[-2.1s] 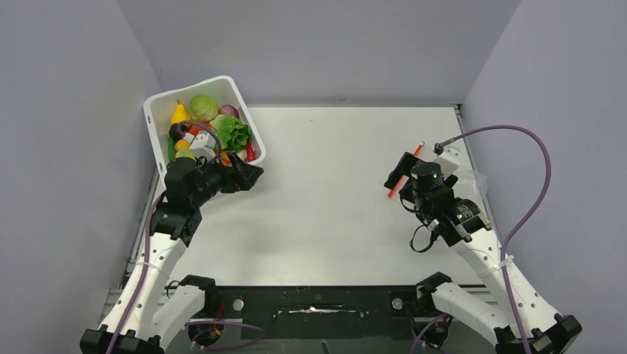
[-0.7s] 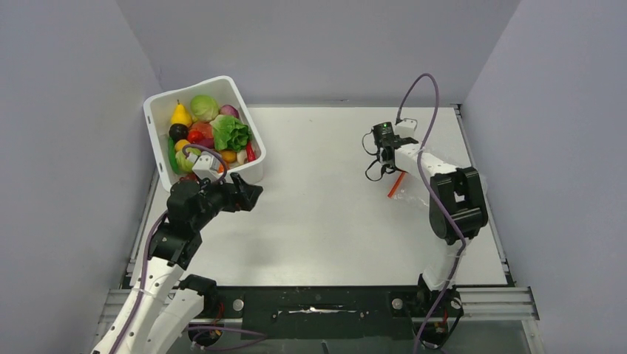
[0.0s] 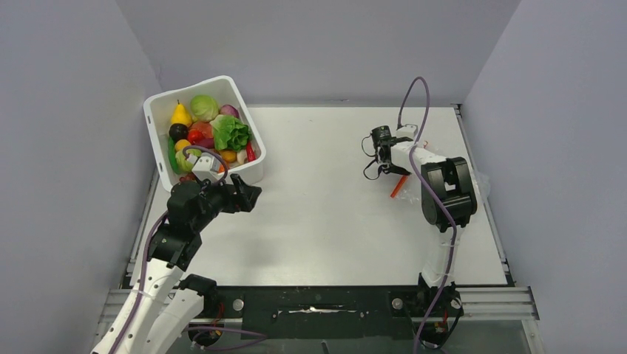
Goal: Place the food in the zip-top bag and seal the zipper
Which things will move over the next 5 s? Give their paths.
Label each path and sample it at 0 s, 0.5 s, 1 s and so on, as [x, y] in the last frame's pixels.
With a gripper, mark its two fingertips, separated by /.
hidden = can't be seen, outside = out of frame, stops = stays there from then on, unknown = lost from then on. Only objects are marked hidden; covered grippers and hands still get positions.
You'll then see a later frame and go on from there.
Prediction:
clear zip-top bag with red zipper: [441, 186] [444, 187] [422, 184] [380, 184] [349, 188] [326, 192] [318, 193] stops
robot's left gripper: [238, 186]/[259, 188] [237, 185]/[258, 187] [239, 187]/[260, 188] [259, 191]/[272, 186] [276, 189]/[283, 183] [287, 192]/[292, 187] [288, 192]/[288, 192] stops
robot's right gripper: [410, 171]/[411, 172] [410, 178]/[410, 178] [387, 172]/[387, 172] [350, 177]/[350, 177] [318, 189]/[318, 189] [305, 194]/[305, 194] [303, 195]/[303, 195] [297, 196]/[304, 194] [293, 199]/[302, 196] [306, 187]/[313, 185] [309, 185]/[315, 183]

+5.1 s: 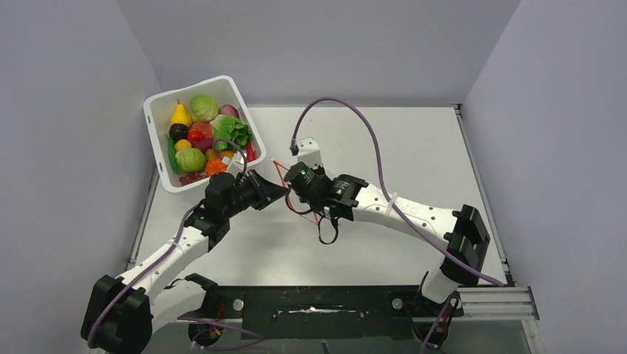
clear zip-top bag with red zipper: [315, 192] [316, 182] [315, 180] [318, 180] [310, 179] [316, 167] [332, 169] [345, 172] [350, 173] stops
robot's left gripper: [288, 190]/[288, 190] [284, 178]/[284, 178] [284, 176]/[289, 175] [292, 178]/[303, 175] [293, 175]/[296, 174] [285, 162]/[285, 162] [275, 162]/[292, 160] [236, 145]/[256, 139] [207, 136]/[225, 126] [215, 137]/[230, 126] [225, 142]/[237, 133]
robot's right gripper: [307, 185]/[313, 183] [340, 162]/[340, 162] [335, 173]/[335, 173] [318, 171]/[318, 171] [316, 173]/[316, 173] [346, 162]/[346, 162] [347, 163]/[347, 163] [350, 162]/[351, 162] stops

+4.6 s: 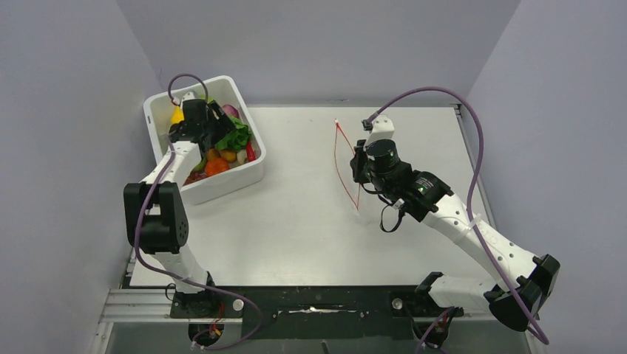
clear zip-top bag with red zipper: [352, 173] [352, 173] [352, 173] [354, 173] [354, 173] [354, 173] [354, 173] [346, 175] [337, 170] [329, 168] [324, 168]
green leafy lettuce: [230, 133] [230, 134] [230, 135] [222, 132] [234, 141] [247, 149] [234, 153] stops
robot's left gripper: [217, 136]/[232, 124] [227, 139]/[234, 133] [228, 137]/[228, 137] [217, 131]/[217, 131] [246, 139]/[246, 139] [241, 149]/[241, 149] [227, 155]/[229, 153] [223, 157]/[234, 150] [268, 146]/[282, 142] [303, 154]/[314, 151] [311, 162]/[311, 162]
robot's right gripper: [354, 162]/[354, 162] [353, 162]/[353, 162] [353, 162]/[353, 162] [355, 162]/[355, 162] [357, 160]/[357, 160] [355, 161]/[355, 161] [354, 161]/[354, 161] [347, 161]/[347, 161] [337, 157]/[337, 157] [329, 158]/[329, 158] [337, 157]/[337, 157]

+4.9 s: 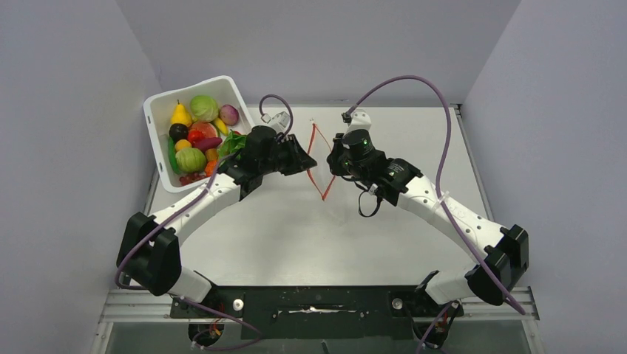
clear zip-top bag with red zipper: [324, 168] [321, 168] [319, 168] [319, 169] [319, 169] [331, 164] [342, 162] [344, 165] [348, 167] stops
robot's left gripper: [313, 162]/[315, 162] [301, 154]/[301, 154] [307, 157]/[307, 157] [313, 157]/[313, 157] [294, 154]/[294, 154] [298, 155]/[304, 154] [283, 141]/[297, 151] [245, 141]/[259, 161] [235, 144]/[249, 163] [237, 160]/[239, 163] [229, 153]/[238, 163]
robot's right gripper: [331, 158]/[331, 158] [357, 156]/[358, 156] [343, 154]/[350, 154] [333, 149]/[341, 148] [353, 147]/[353, 147] [347, 143]/[347, 143] [350, 144]/[350, 144] [350, 150]/[350, 150] [353, 148]/[353, 148] [353, 151]/[353, 151] [350, 154]/[350, 154]

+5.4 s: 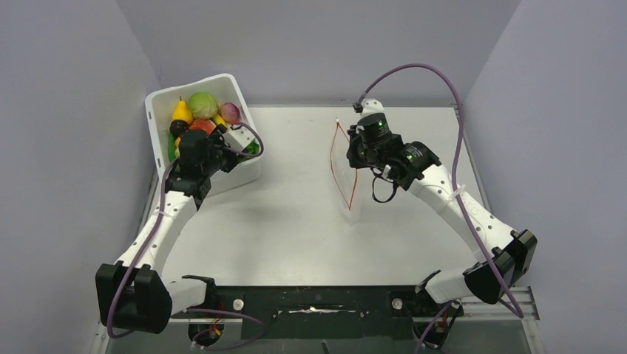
clear zip-top bag with red zipper: [347, 170] [344, 172] [342, 172] [340, 173] [336, 173] [330, 172] [327, 173] stops
green leafy lettuce: [234, 152] [234, 152] [234, 152] [235, 149] [243, 140] [256, 129] [276, 134] [290, 148] [293, 163] [293, 168] [295, 168]
robot's left gripper: [227, 139]/[237, 149] [226, 138]/[241, 153] [229, 142]/[242, 154] [233, 146]/[233, 146] [226, 120]/[226, 120] [240, 113]/[240, 113] [257, 114]/[257, 114] [272, 132]/[272, 132] [278, 147]/[278, 147] [286, 151]/[286, 151] [286, 154]/[286, 154]
robot's right gripper: [349, 155]/[349, 155] [347, 156]/[347, 156] [345, 157]/[345, 157] [343, 156]/[343, 156] [338, 157]/[338, 157] [330, 159]/[330, 159] [325, 159]/[325, 159] stops

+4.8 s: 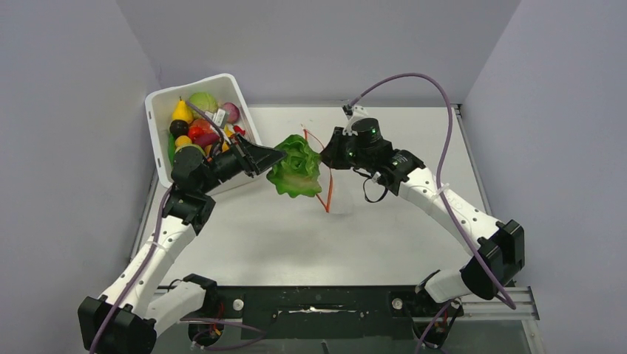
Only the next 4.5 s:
clear zip-top bag with red zipper: [323, 171] [324, 173] [324, 176] [323, 175] [317, 168] [315, 167] [319, 161] [323, 154] stops
green leafy lettuce: [295, 167] [295, 170] [301, 181] [303, 184] [304, 185] [308, 190] [313, 184] [319, 179] [322, 181] [323, 184]
robot's left gripper: [286, 152]/[286, 152] [281, 154]/[281, 154] [290, 169]/[290, 169] [292, 168]/[292, 168] [291, 172]/[291, 172] [286, 162]/[295, 163] [274, 171]/[281, 172] [287, 189]/[295, 190] [301, 184]/[308, 186] [309, 179]/[311, 180]

